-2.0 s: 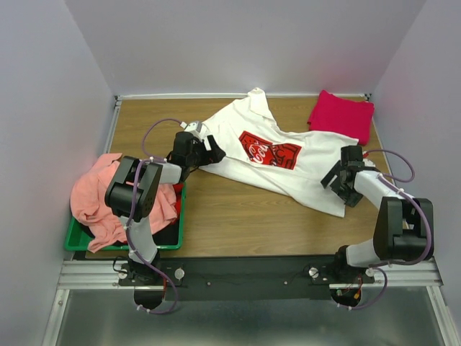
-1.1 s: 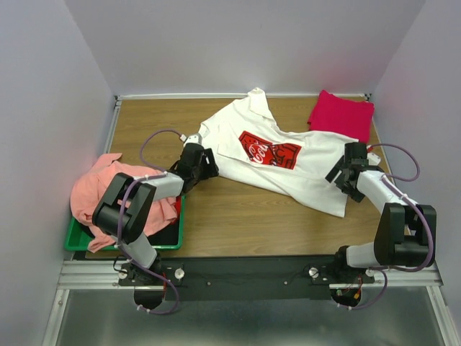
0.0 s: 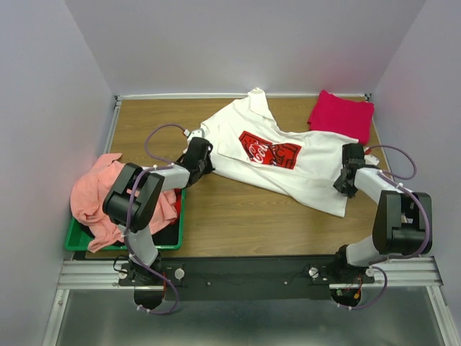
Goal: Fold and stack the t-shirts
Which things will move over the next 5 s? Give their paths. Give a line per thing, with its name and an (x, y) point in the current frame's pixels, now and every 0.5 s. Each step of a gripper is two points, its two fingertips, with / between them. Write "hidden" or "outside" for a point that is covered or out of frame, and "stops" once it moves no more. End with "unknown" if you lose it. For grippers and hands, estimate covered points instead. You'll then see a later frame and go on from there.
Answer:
white t-shirt with red print: (277, 154) (278, 154) (277, 154) (276, 155) (276, 155) (272, 160) (268, 165) stops
robot's left gripper: (210, 165)/(210, 165) (209, 166)/(209, 166) (208, 168)/(208, 168) (202, 170)/(209, 169) (205, 153)/(223, 152) (216, 161)/(232, 161) (208, 170)/(225, 169) (203, 173)/(219, 172) (202, 163)/(215, 162) (202, 162)/(211, 162) (205, 165)/(209, 165)
robot's right gripper: (341, 190)/(346, 194) (346, 190)/(346, 190) (349, 188)/(349, 188) (347, 179)/(359, 187) (326, 168)/(342, 178) (302, 185)/(317, 192) (301, 196)/(315, 205) (303, 199)/(317, 209) (308, 173)/(324, 181) stops

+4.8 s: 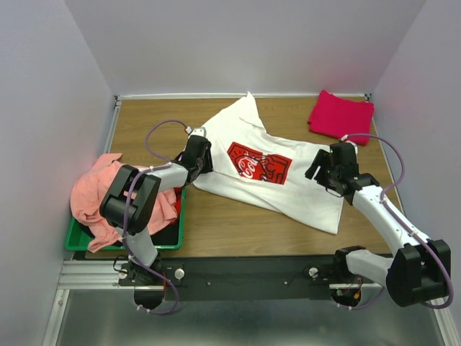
robot's left gripper: (203, 165)/(211, 164) (208, 166)/(208, 165) (214, 160)/(214, 160) (233, 148)/(233, 148) (247, 143)/(247, 143) (246, 142)/(259, 143) (236, 153)/(251, 155) (230, 156)/(245, 157) (225, 163)/(240, 164) (226, 140)/(242, 141) (223, 105)/(239, 107)
robot's right gripper: (307, 173)/(323, 180) (306, 173)/(323, 180) (306, 174)/(322, 182) (305, 175)/(321, 183) (305, 177)/(321, 184) (305, 178)/(322, 185) (304, 180)/(321, 187) (308, 185)/(324, 193) (310, 193)/(327, 202) (318, 157)/(335, 167) (344, 145)/(355, 153)

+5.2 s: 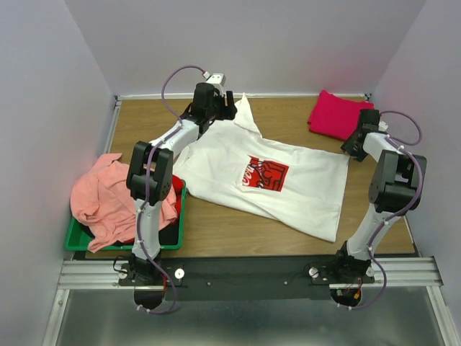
white t-shirt with red print: (262, 174) (262, 174) (262, 174) (262, 174) (262, 174) (262, 174) (262, 174) (262, 174) (263, 174) (267, 178) (276, 187)
robot's left gripper: (221, 108)/(235, 110) (216, 113)/(229, 114) (217, 117)/(230, 118) (227, 118)/(233, 119) (233, 107)/(241, 108) (224, 113)/(240, 115) (225, 113)/(239, 118) (227, 121)/(244, 127) (216, 145)/(236, 148) (221, 168)/(241, 171) (231, 191)/(251, 193)
robot's right gripper: (345, 152)/(353, 158) (345, 157)/(351, 162) (347, 159)/(348, 160) (348, 160)/(348, 160) (348, 159)/(348, 159) (346, 159)/(346, 159) (344, 158)/(344, 158) (344, 159)/(344, 159) (351, 161)/(351, 161) (358, 162)/(358, 162) (370, 165)/(370, 165)

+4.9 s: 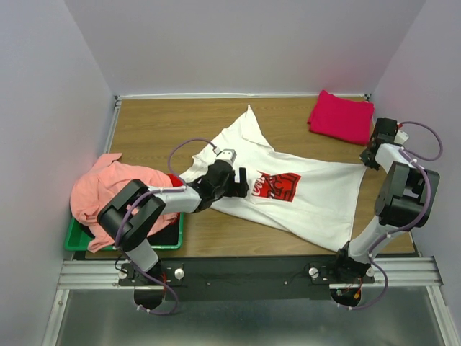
white t-shirt with red print: (275, 185) (278, 192) (281, 200) stops
robot's left gripper: (228, 185)/(248, 188) (239, 206)/(258, 209) (239, 194)/(259, 197) (238, 141)/(253, 144) (236, 124)/(250, 126) (239, 119)/(251, 121) (229, 122)/(240, 124) (236, 132)/(246, 135) (239, 127)/(250, 129) (244, 124)/(254, 125) (244, 124)/(254, 125)

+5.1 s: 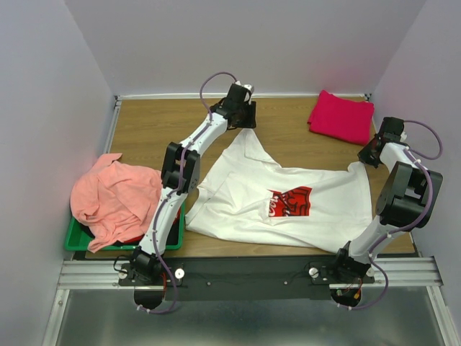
white t-shirt with red print: (282, 200) (282, 200) (282, 200) (281, 200) (280, 197) (276, 190) (272, 176) (274, 181) (274, 189) (276, 193) (277, 193)
robot's left gripper: (245, 125)/(254, 126) (244, 134)/(253, 135) (247, 135)/(247, 135) (246, 131)/(246, 131) (236, 132)/(236, 132) (232, 100)/(232, 100) (225, 93)/(225, 93) (215, 134)/(215, 134) (209, 157)/(209, 157) (209, 181)/(209, 181) (214, 184)/(226, 186)
robot's right gripper: (361, 160)/(361, 160) (360, 160)/(360, 160) (360, 160)/(360, 160) (361, 159)/(361, 159) (363, 162)/(363, 162) (361, 155)/(361, 155) (355, 138)/(355, 138) (361, 155)/(361, 155) (368, 168)/(368, 168) (373, 177)/(373, 177) (372, 166)/(382, 178)

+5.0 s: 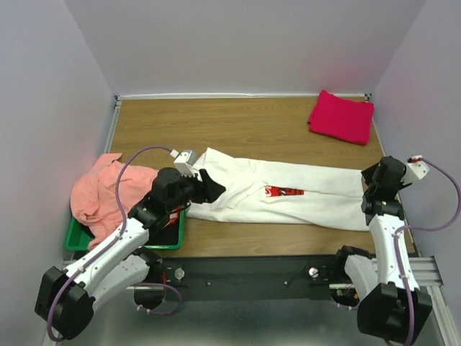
white t-shirt with red print: (277, 193) (277, 193) (276, 187) (276, 180) stops
robot's left gripper: (213, 186)/(225, 187) (225, 171)/(240, 172) (225, 154)/(240, 154) (224, 139)/(240, 140) (234, 183)/(244, 186) (230, 183)/(240, 186) (232, 184)/(233, 184) (236, 186)/(236, 186) (242, 191)/(242, 191) (239, 192)/(254, 197) (235, 177)/(254, 181)
robot's right gripper: (373, 168)/(382, 180) (333, 169)/(344, 178) (329, 166)/(339, 175) (329, 161)/(340, 170) (331, 158)/(343, 167) (331, 160)/(343, 169) (330, 161)/(342, 170) (330, 161)/(341, 170) (330, 162)/(341, 171) (329, 163)/(341, 172) (314, 168)/(327, 174)

